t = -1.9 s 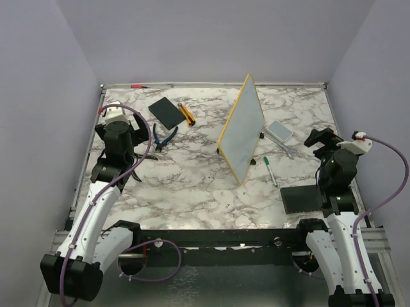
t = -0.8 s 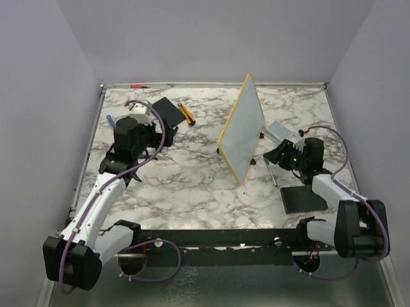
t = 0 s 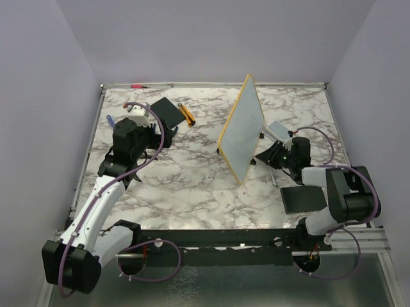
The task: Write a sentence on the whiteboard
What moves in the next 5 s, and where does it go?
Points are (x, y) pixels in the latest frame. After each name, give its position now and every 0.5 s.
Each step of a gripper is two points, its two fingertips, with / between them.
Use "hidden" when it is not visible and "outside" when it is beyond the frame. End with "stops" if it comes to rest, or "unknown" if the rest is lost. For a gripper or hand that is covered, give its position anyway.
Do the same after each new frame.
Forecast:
yellow-framed whiteboard: (242, 129) (239, 130) (234, 131) (230, 132) (226, 133) (224, 133) stops
robot's left gripper: (150, 129)/(172, 131) (150, 129)/(172, 131) (144, 128)/(167, 128) (134, 129)/(158, 127) (120, 129)/(145, 124) (120, 130)/(144, 124) (121, 130)/(146, 125) (123, 130)/(148, 126) stops
robot's right gripper: (257, 156)/(260, 158) (253, 157)/(255, 158) (246, 161)/(248, 162) (231, 167)/(232, 168) (215, 167)/(216, 168) (214, 165)/(215, 166) (229, 161)/(236, 163) (266, 166)/(274, 170) (271, 171)/(278, 174) (271, 175)/(277, 178) (267, 176)/(272, 178)

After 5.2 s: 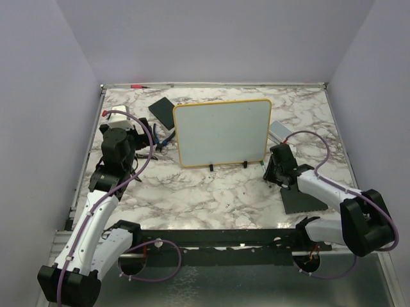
white marker pen: (266, 174) (267, 172) (272, 169) (273, 160) (244, 170) (239, 195) (236, 207) (235, 208) (233, 195) (233, 182) hidden
green marker cap: (261, 162) (263, 161) hidden (275, 145) (236, 156) (227, 185) hidden hidden hidden hidden hidden
robot's left gripper: (124, 130)/(149, 127) (124, 130)/(149, 127) (126, 130)/(151, 127) (168, 131)/(188, 141) (208, 158)/(218, 181) (216, 181)/(221, 207) (219, 190)/(221, 205) (220, 204)/(220, 206) (218, 198)/(218, 199) (219, 191)/(219, 192) (219, 193)/(219, 194)
robot's right gripper: (265, 176)/(270, 177) (267, 175)/(270, 177) (272, 175)/(272, 175) (276, 160)/(276, 160) (246, 176)/(246, 176) (242, 200)/(242, 200) (239, 209)/(239, 209) (238, 210)/(238, 210) (234, 191)/(242, 191) (239, 177)/(246, 176) (233, 183)/(239, 181)

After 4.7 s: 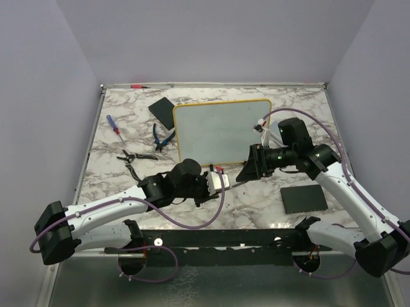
white marker pen: (234, 185) hidden hidden hidden hidden (236, 180) (239, 179) (242, 177) (249, 174) (256, 172) (261, 169)
robot's left gripper: (219, 194)/(219, 196) (219, 193)/(219, 194) (219, 193)/(220, 195) (219, 194)/(220, 195) (220, 192)/(220, 193) (225, 187)/(225, 188) (227, 184)/(227, 185) (229, 182)/(230, 183) (215, 189)/(215, 190) (214, 188)/(215, 189) (217, 198)/(218, 199)
robot's right gripper: (237, 179)/(243, 177) (231, 184)/(236, 182) (229, 185)/(233, 183) (230, 185)/(231, 184) (232, 183)/(232, 183) (237, 179)/(237, 178) (239, 176)/(240, 176) (242, 174)/(243, 174) (251, 171)/(252, 170) (255, 171)/(256, 170) (260, 166)/(261, 166)

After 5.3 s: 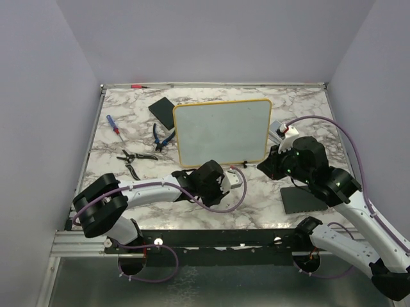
white marker pen: (261, 167) (262, 165) (266, 161) (268, 155) (263, 150) (245, 144) (222, 138) (210, 130) (203, 129) (201, 127) (199, 124)
robot's left gripper: (219, 201)/(220, 203) (217, 198)/(221, 208) (216, 180)/(225, 198) (208, 127)/(225, 143) (162, 101)/(182, 106) (150, 116)/(165, 120) (158, 121)/(169, 126) (176, 128)/(183, 133) (178, 133)/(183, 135) (179, 135)/(181, 135) (179, 135)/(180, 135)
robot's right gripper: (260, 165)/(261, 165) (260, 163)/(261, 163) (265, 160)/(266, 160) (268, 154)/(269, 154) (264, 150)/(265, 150) (246, 144)/(247, 144) (223, 138)/(224, 137) (210, 130)/(211, 130) (204, 129)/(204, 128) (201, 128)/(201, 127) (199, 124)/(200, 123)

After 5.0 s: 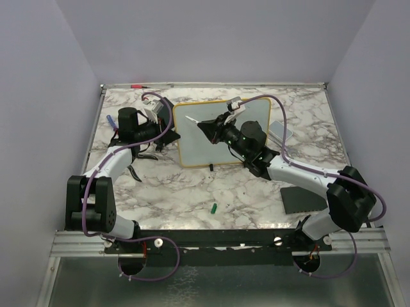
white marker pen: (199, 123) (198, 122) (196, 123) (196, 128) (199, 131) (197, 133) (202, 129) (202, 128) (203, 127) (204, 127) (202, 122)
robot's right gripper: (199, 123)/(200, 123) (199, 123)/(200, 122) (194, 123)/(195, 122) (198, 127)/(199, 127) (199, 130)/(200, 130) (195, 134)/(196, 134) (201, 129)/(202, 128) (200, 127)/(201, 127) (204, 125)/(205, 124) (203, 127)/(204, 126) (200, 120)/(201, 119)

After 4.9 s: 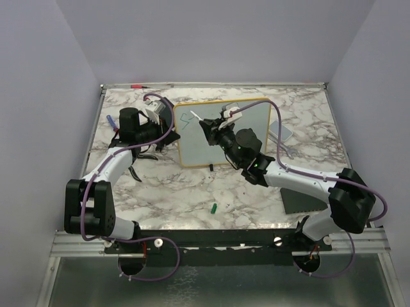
white marker pen: (202, 121) (202, 125) (204, 131) (208, 133) (208, 133) (208, 133) (210, 132) (208, 130) (206, 132) (209, 135) (215, 134)
robot's right gripper: (201, 121)/(202, 120) (201, 122)/(202, 121) (202, 133)/(203, 132) (207, 133)/(208, 132) (207, 132)/(208, 132) (206, 133)/(207, 132) (209, 130)/(210, 130) (208, 127)/(209, 127) (205, 131)/(206, 130) (207, 134)/(208, 134) (214, 133)/(215, 133)

